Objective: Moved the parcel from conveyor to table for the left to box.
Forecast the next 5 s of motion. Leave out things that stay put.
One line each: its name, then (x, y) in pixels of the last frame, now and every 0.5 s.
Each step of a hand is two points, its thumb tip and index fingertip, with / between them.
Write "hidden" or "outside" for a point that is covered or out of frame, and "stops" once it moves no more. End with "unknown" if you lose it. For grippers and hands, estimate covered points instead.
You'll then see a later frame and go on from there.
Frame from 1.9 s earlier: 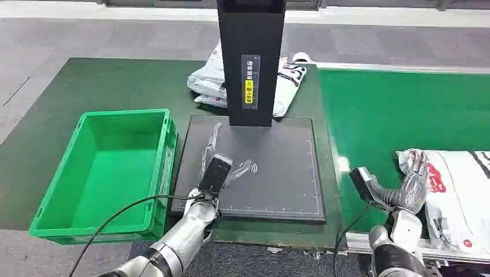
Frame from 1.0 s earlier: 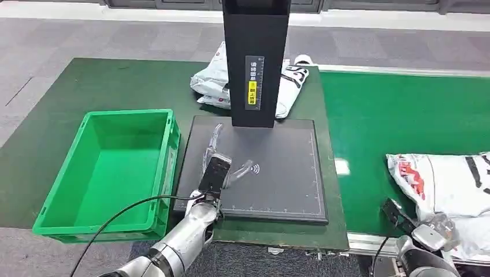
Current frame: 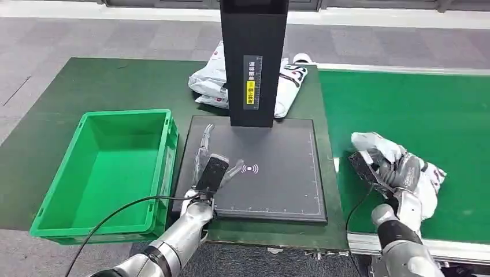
white parcel with red and black print: (403, 171) (286, 145) (243, 160) (240, 165) (247, 174) (251, 179) (249, 177) (187, 152) (110, 121) (71, 117) (76, 133)
white parcel with brown stain: hidden hidden hidden (489, 151) (488, 153) (487, 156) (486, 160) (485, 164) (484, 168) (484, 172) (483, 176)
left robot hand: (243, 161)/(211, 125) (232, 146)/(201, 109) (223, 142)/(195, 106) (217, 143)/(191, 109) (221, 145)/(205, 114) (224, 148)/(217, 124) (227, 155)/(226, 140) (161, 132)/(158, 119) (77, 101)/(71, 89) (42, 100)/(31, 86) (74, 124)/(70, 112)
right robot hand: (381, 164)/(399, 155) (273, 147)/(289, 130) (216, 165)/(224, 142) (217, 173)/(233, 147) (278, 168)/(294, 139) (319, 167)/(335, 137) (330, 172)/(345, 143) (341, 178)/(359, 151) (352, 184)/(373, 158) (362, 188)/(385, 162) (368, 189)/(390, 161)

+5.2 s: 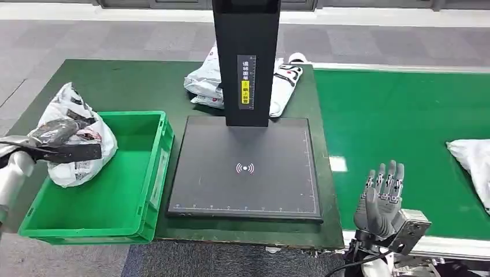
white parcel with brown stain: (482, 178) (480, 182) (479, 185) (477, 187) (475, 189) (471, 189) (468, 189) (463, 189) (459, 189) (456, 189) (453, 189)
left robot hand: (86, 132)/(87, 121) (97, 130)/(104, 97) (96, 119)/(103, 74) (134, 110)/(128, 61) (233, 126)/(212, 87) (244, 138)/(221, 99) (254, 150)/(229, 110) (256, 158)/(230, 119) (256, 161)/(229, 122) (253, 162)/(225, 124) (249, 164)/(221, 126)
right robot hand: (371, 189)/(393, 161) (367, 185)/(388, 158) (366, 182)/(388, 156) (353, 177)/(383, 152) (328, 162)/(370, 139) (319, 162)/(363, 139) (311, 162)/(356, 139) (307, 163)/(353, 139) (307, 164)/(352, 140) (329, 174)/(376, 153) (358, 186)/(407, 168)

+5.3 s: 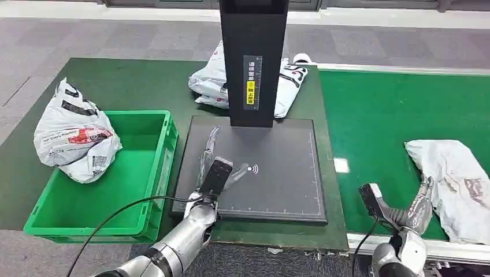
white parcel with brown stain: (451, 189) (448, 189) (446, 190) (442, 190) (436, 190) (430, 185) (346, 143) (288, 155) (267, 169) (263, 171) (288, 164)
white parcel with red streaks: hidden hidden hidden hidden hidden hidden (488, 160) (488, 164) (486, 168) (486, 171) (486, 175)
left robot hand: (247, 165)/(218, 127) (247, 165)/(218, 128) (247, 165)/(218, 129) (247, 165)/(218, 129) (247, 165)/(217, 129) (243, 163)/(211, 129) (237, 162)/(208, 125) (228, 157)/(196, 122) (230, 149)/(196, 114) (240, 151)/(215, 115) (257, 180)/(250, 136)
right robot hand: (374, 194)/(426, 177) (389, 206)/(439, 193) (401, 217)/(450, 206) (402, 217)/(449, 205) (417, 222)/(435, 217) (420, 210)/(436, 202) (348, 158)/(359, 149) (268, 180)/(273, 167) (242, 202)/(245, 182) (252, 210)/(263, 162) (308, 178)/(335, 152)

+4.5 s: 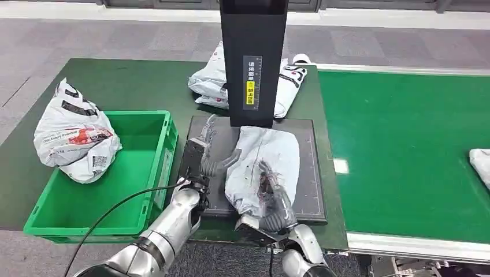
white parcel with brown stain: (263, 171) (288, 164) (288, 176) (286, 180) (286, 181) (285, 181) (285, 180) (261, 187) (253, 194) (247, 199) (248, 200)
white parcel with red streaks: (486, 171) (486, 175) (485, 180) (484, 183) (483, 187) (482, 191) (481, 194) (476, 196) (472, 196) (469, 197) (465, 197)
left robot hand: (240, 151)/(215, 115) (257, 180)/(250, 136) (258, 201)/(265, 157) (240, 168)/(231, 126) (225, 150)/(210, 113) (225, 143)/(208, 109) (221, 138)/(201, 107) (223, 138)/(203, 104) (222, 138)/(202, 103) (225, 145)/(208, 109) (238, 180)/(237, 141)
right robot hand: (252, 210)/(263, 162) (308, 178)/(335, 152) (324, 173)/(345, 148) (288, 188)/(292, 157) (283, 186)/(286, 156) (276, 175)/(275, 146) (276, 184)/(276, 151) (252, 194)/(245, 161) (244, 179)/(239, 148) (248, 166)/(245, 136) (296, 156)/(304, 127)

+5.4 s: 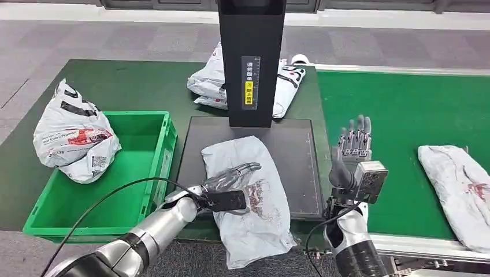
white parcel with red and black print: (77, 135) (77, 135) (77, 135) (77, 135) (79, 140) (82, 147) (88, 162) stops
white parcel with brown stain: (248, 200) (247, 199) (232, 180) (199, 93) (126, 112) (73, 130) (94, 140) stops
white parcel with red streaks: (462, 197) (456, 197) (452, 197) (448, 196) (444, 195) (440, 195) (436, 195) (432, 194) (429, 194) (425, 194) (421, 194)
left robot hand: (248, 209)/(260, 166) (249, 193)/(256, 178) (238, 172)/(241, 160) (186, 86)/(180, 73) (129, 105)/(122, 92) (91, 125)/(83, 112) (123, 134)/(115, 115) (122, 117)/(103, 81) (161, 120)/(146, 84) (218, 131)/(204, 94) (253, 142)/(233, 103)
right robot hand: (335, 148)/(351, 120) (338, 145)/(350, 120) (338, 145)/(349, 122) (334, 151)/(341, 132) (333, 153)/(339, 135) (334, 155)/(339, 138) (336, 157)/(338, 142) (334, 157)/(337, 143) (331, 157)/(340, 140) (328, 157)/(353, 137) (337, 165)/(375, 141)

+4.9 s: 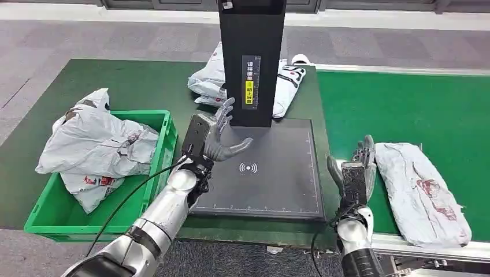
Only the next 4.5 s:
white parcel with red streaks: (422, 194) (416, 194) (413, 194) (405, 197) (395, 196) (386, 193) (345, 182) (300, 170) (269, 161) (262, 159)
left robot hand: (252, 139)/(233, 99) (256, 151)/(236, 117) (255, 158)/(236, 123) (254, 160)/(235, 125) (252, 159)/(233, 124) (249, 159)/(231, 124) (243, 155)/(221, 117) (235, 152)/(210, 111) (224, 152)/(202, 111) (221, 133)/(192, 100)
right robot hand: (329, 157)/(367, 136) (368, 195)/(410, 161) (402, 233)/(441, 215) (422, 235)/(444, 227) (420, 230)/(439, 224) (413, 226)/(432, 220) (386, 203)/(406, 191) (353, 180)/(373, 164) (321, 181)/(335, 167) (302, 174)/(315, 159)

